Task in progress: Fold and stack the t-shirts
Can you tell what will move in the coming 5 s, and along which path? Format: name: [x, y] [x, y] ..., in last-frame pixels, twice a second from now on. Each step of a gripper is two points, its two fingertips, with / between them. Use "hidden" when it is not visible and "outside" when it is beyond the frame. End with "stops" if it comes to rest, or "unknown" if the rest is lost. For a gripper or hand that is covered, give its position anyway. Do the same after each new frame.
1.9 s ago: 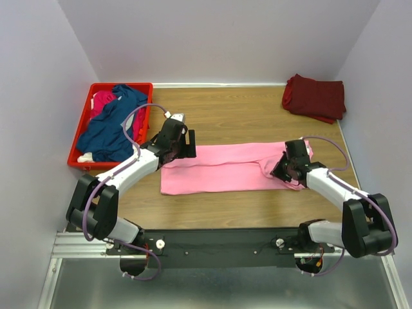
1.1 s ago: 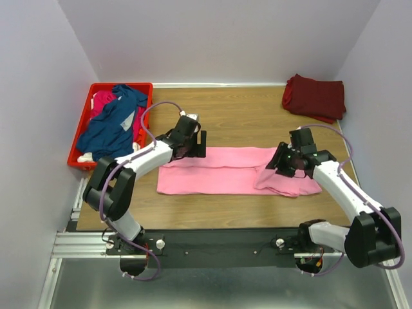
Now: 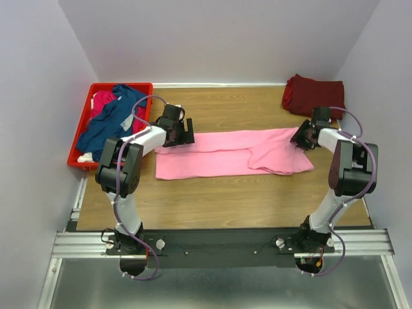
robot's left gripper: [176, 143]/[193, 141] [204, 134]/[220, 136] [235, 153]/[251, 159] [244, 157]/[257, 163] [243, 159]/[256, 165] [244, 161]/[254, 165] [245, 166]/[251, 168] [249, 165]/[252, 167] [250, 166]/[250, 166] [254, 157]/[254, 157] [252, 155]/[254, 155]
robot's right gripper: [292, 141]/[297, 145] [296, 156]/[300, 160] [287, 175]/[291, 180] [289, 170]/[292, 174] [288, 173]/[292, 178] [290, 176]/[290, 176] [291, 176]/[291, 176] [291, 176]/[291, 176] [292, 171]/[292, 171] [295, 156]/[295, 156] [294, 149]/[294, 149]

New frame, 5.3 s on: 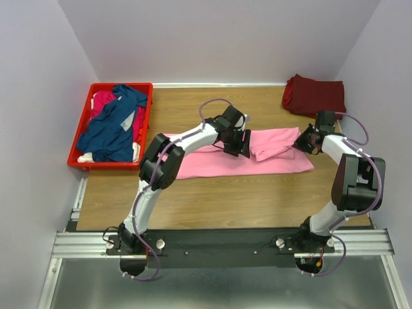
robot's left gripper: [238, 155]/[249, 156] [237, 140]/[249, 147] [258, 144]/[265, 154] [262, 161]/[264, 166] [264, 162]/[266, 167] [259, 162]/[261, 166] [258, 163]/[259, 165] [254, 159]/[255, 163] [255, 162]/[255, 162] [256, 167]/[256, 167] [260, 161]/[260, 161]
robot's right gripper: [294, 146]/[294, 146] [293, 144]/[293, 144] [294, 149]/[294, 149] [292, 158]/[292, 158] [292, 160]/[292, 160] [292, 160]/[292, 160] [292, 159]/[292, 159] [292, 159]/[292, 159] [292, 159]/[292, 159] [294, 158]/[294, 158] [295, 153]/[295, 153]

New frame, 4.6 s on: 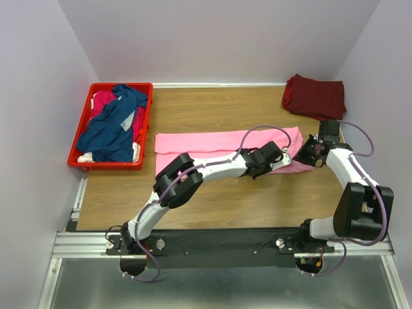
pink t-shirt: [232, 153] [232, 153] [232, 153] [232, 153] [232, 153] [232, 153] [232, 153] [232, 153] [226, 153] [222, 152] [228, 151]
robot's left gripper: [255, 169]/[255, 169] [261, 157]/[261, 157] [256, 146]/[256, 146] [256, 149]/[257, 150] [246, 137]/[255, 144] [232, 142]/[241, 147] [206, 144]/[215, 146] [191, 133]/[201, 135] [186, 155]/[195, 157] [206, 178]/[214, 179] [227, 180]/[237, 180]
robot's right gripper: [294, 158]/[294, 158] [294, 152]/[294, 152] [294, 150]/[294, 150] [296, 146]/[296, 146] [294, 139]/[297, 141] [283, 150]/[285, 153] [290, 157]/[292, 160] [288, 147]/[291, 151] [271, 141]/[275, 145] [250, 109]/[254, 112] [244, 103]/[249, 107]

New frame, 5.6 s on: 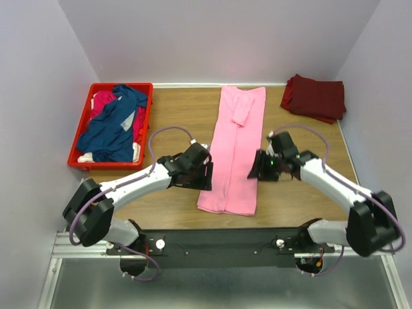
pink t-shirt: [236, 151] [236, 151] [236, 151] [236, 151] [235, 151] [234, 154] [228, 156] [229, 143] [229, 141] stops
robot's left gripper: [198, 187]/[211, 189] [189, 205]/[200, 207] [192, 204]/[202, 206] [196, 202]/[203, 204] [202, 204]/[206, 205] [204, 218]/[204, 218] [210, 189]/[210, 189] [209, 151]/[209, 151] [208, 149]/[208, 149] [208, 148]/[208, 148] [209, 143]/[209, 143]
robot's right gripper: [249, 176]/[258, 179] [254, 203]/[262, 207] [248, 209]/[253, 212] [251, 211]/[251, 211] [252, 211]/[252, 211] [254, 216]/[254, 216] [252, 191]/[252, 191] [253, 149]/[253, 149] [253, 146]/[253, 146] [253, 145]/[253, 145] [254, 141]/[254, 141]

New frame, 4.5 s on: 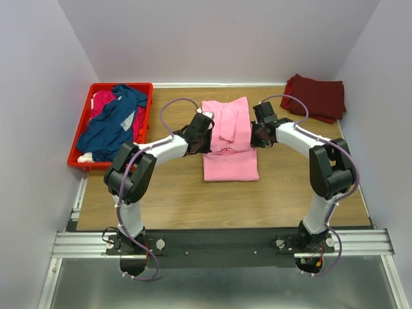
pink t-shirt: [229, 140] [229, 139] [229, 138] [229, 138] [228, 139] [227, 144] [226, 149] stops
robot's left gripper: [208, 148]/[208, 148] [209, 143]/[209, 143] [205, 145]/[211, 145] [218, 145]/[220, 145] [222, 170]/[222, 170] [221, 175]/[221, 175] [219, 176]/[220, 176] [212, 191]/[212, 191] [207, 189]/[207, 189] [213, 145]/[213, 145] [202, 147]/[202, 147]
robot's right gripper: [253, 145]/[253, 145] [254, 141]/[254, 141] [252, 142]/[255, 143] [243, 142]/[244, 142] [234, 152]/[234, 152] [231, 141]/[231, 141] [229, 127]/[229, 127] [243, 183]/[243, 183] [249, 173]/[249, 173] [243, 141]/[244, 142] [242, 144]/[243, 145]

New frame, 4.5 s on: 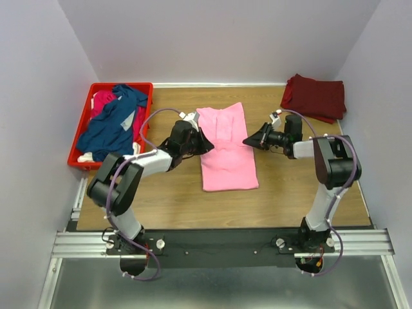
robot's left gripper: [213, 145]/[213, 145] [202, 147]/[202, 147] [195, 141]/[207, 140] [191, 178]/[206, 178] [192, 185]/[208, 185] [193, 186]/[208, 187] [191, 189]/[207, 190] [200, 188]/[207, 188] [200, 190]/[207, 190] [197, 189]/[206, 189] [196, 188]/[205, 188]
robot's right gripper: [243, 141]/[244, 142] [242, 144]/[243, 145] [249, 148]/[257, 150] [253, 183]/[264, 184] [254, 185]/[263, 186] [254, 186]/[259, 186] [256, 186]/[256, 186] [254, 186]/[254, 186] [252, 186]/[252, 186] stops

